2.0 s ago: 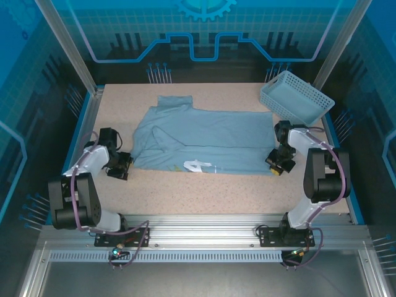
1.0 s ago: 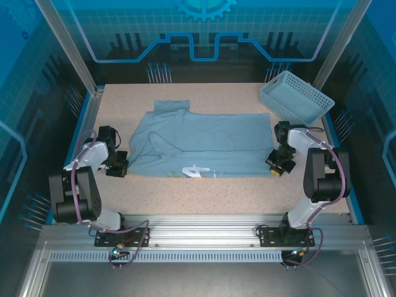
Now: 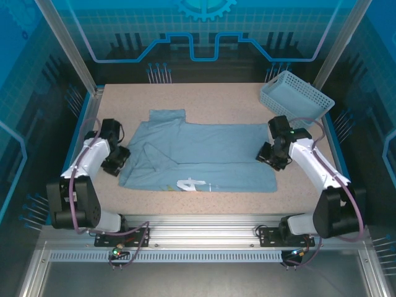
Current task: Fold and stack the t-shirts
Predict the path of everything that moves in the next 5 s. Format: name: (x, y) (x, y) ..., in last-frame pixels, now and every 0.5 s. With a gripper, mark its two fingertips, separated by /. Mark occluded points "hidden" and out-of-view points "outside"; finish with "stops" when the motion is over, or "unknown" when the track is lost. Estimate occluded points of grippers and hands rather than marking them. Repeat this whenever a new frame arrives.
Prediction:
blue t-shirt with white print: (197, 154) (197, 154) (197, 154) (198, 154) (198, 153) (198, 153) (199, 152) (199, 152) (198, 153) (192, 161) (191, 163)
robot's left gripper: (113, 171)/(121, 161) (150, 170)/(157, 161) (157, 162)/(157, 161) (170, 144)/(170, 144) (171, 145)/(181, 143) (147, 169)/(149, 167) (128, 169)/(129, 168) (125, 158)/(130, 155) (142, 171)/(146, 168) (129, 183)/(133, 179) (128, 120)/(136, 114)
robot's right gripper: (263, 159)/(272, 165) (226, 146)/(234, 150) (228, 146)/(234, 149) (232, 145)/(237, 149) (233, 148)/(240, 152) (253, 163)/(257, 167) (263, 172)/(267, 175) (264, 162)/(270, 165) (255, 166)/(260, 169) (250, 180)/(255, 183) (257, 133)/(265, 137)

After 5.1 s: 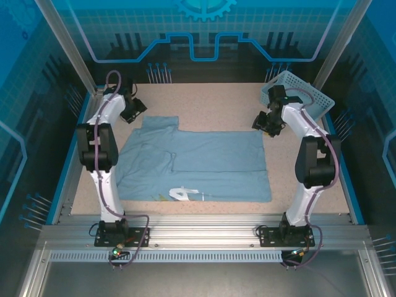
blue t-shirt with white print: (191, 163) (191, 163) (191, 163) (191, 162) (191, 162) (191, 162) (191, 162) (191, 166) (191, 175) stops
robot's left gripper: (130, 117)/(139, 111) (137, 117)/(145, 113) (144, 115)/(146, 114) (145, 115)/(145, 115) (143, 107)/(143, 107) (143, 107)/(143, 107) (139, 106)/(139, 106) (124, 124)/(125, 124) (111, 157)/(111, 157) (108, 172)/(108, 172) (109, 184)/(109, 184)
robot's right gripper: (259, 128)/(267, 133) (260, 126)/(268, 131) (262, 126)/(270, 130) (265, 124)/(273, 129) (262, 127)/(268, 130) (262, 129)/(262, 130) (263, 128)/(263, 128) (267, 139)/(268, 139) (270, 160)/(270, 160) (272, 161)/(272, 161) (272, 168)/(272, 168)

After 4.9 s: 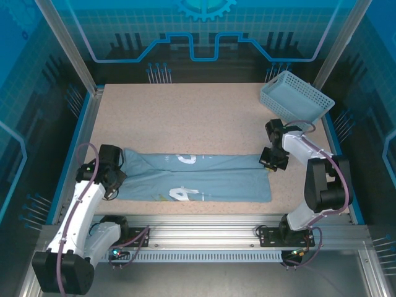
robot's left gripper: (109, 183)/(109, 183) (107, 184)/(107, 184) (106, 182)/(106, 182) (105, 174)/(105, 174) (105, 184)/(113, 177) (115, 158)/(121, 151) (123, 155)/(128, 150) (120, 159)/(120, 159) (117, 165)/(124, 160) (123, 179)/(130, 174) (136, 170)/(144, 166)
robot's right gripper: (272, 168)/(272, 168) (273, 168)/(273, 168) (273, 162)/(273, 162) (273, 160)/(273, 160) (272, 167)/(278, 170) (257, 165)/(260, 167) (259, 161)/(262, 163) (262, 162)/(264, 163) (258, 154)/(262, 156) (250, 152)/(254, 154) (250, 152)/(254, 154)

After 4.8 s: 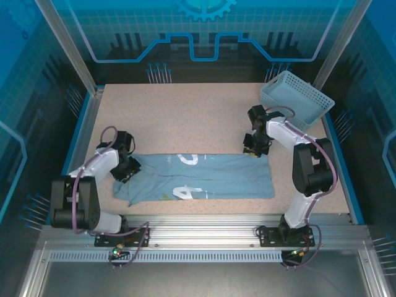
blue t-shirt with white print: (193, 176) (193, 176) (195, 171) (199, 152) stops
robot's left gripper: (125, 177)/(131, 173) (146, 178)/(155, 174) (151, 173)/(159, 170) (157, 152)/(162, 150) (159, 155)/(160, 155) (166, 165)/(172, 162) (167, 158)/(170, 156) (164, 161)/(170, 158) (129, 152)/(138, 147) (136, 152)/(138, 151) (135, 151)/(135, 151)
robot's right gripper: (250, 152)/(254, 154) (241, 151)/(246, 153) (237, 160)/(240, 161) (239, 134)/(242, 136) (241, 131)/(245, 133) (242, 136)/(246, 137) stops

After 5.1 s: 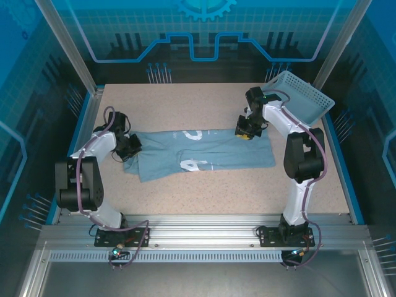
blue t-shirt with white print: (199, 152) (199, 152) (199, 152) (199, 151) (199, 151) (199, 151) (199, 150) (200, 147) (207, 142) (208, 143) (211, 145)
robot's left gripper: (135, 151)/(135, 151) (137, 153)/(139, 152) (137, 156)/(137, 156) (136, 149)/(136, 149) (135, 138)/(135, 137) (133, 139)/(136, 138) (138, 144)/(142, 142) (150, 140)/(153, 137) (178, 105)/(184, 100) (169, 124)/(173, 119) (179, 119)/(183, 114)
robot's right gripper: (240, 135)/(244, 136) (240, 137)/(244, 138) (240, 137)/(244, 139) (240, 136)/(243, 137) (234, 123)/(237, 125) (234, 128)/(237, 130) (248, 137)/(250, 139) (255, 149)/(256, 150) (237, 167)/(241, 170) (222, 135)/(226, 136) (230, 149)/(234, 151)

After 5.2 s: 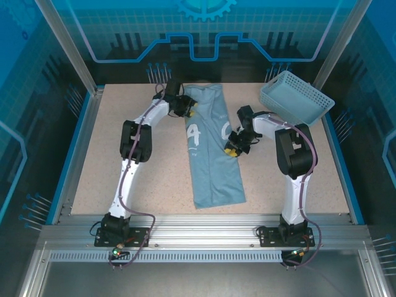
blue t-shirt with white print: (212, 146) (212, 142) (212, 142) (212, 141) (212, 134) (212, 128) (212, 122) (212, 121) (212, 122) (211, 128) (211, 135)
robot's left gripper: (191, 110)/(194, 105) (189, 107)/(195, 99) (180, 184)/(192, 179) (186, 200)/(196, 198) (191, 200)/(191, 200) (197, 171)/(197, 171) (194, 126)/(194, 126) (183, 139)/(190, 133) (186, 160)/(193, 152) (192, 151)/(192, 151) (190, 163)/(190, 163)
robot's right gripper: (229, 152)/(232, 154) (230, 145)/(235, 148) (234, 175)/(244, 181) (234, 193)/(244, 198) (235, 196)/(235, 196) (235, 172)/(235, 172) (231, 128)/(231, 128) (232, 128)/(243, 136) (235, 153)/(242, 160) (233, 153)/(233, 154) (234, 162)/(234, 162)

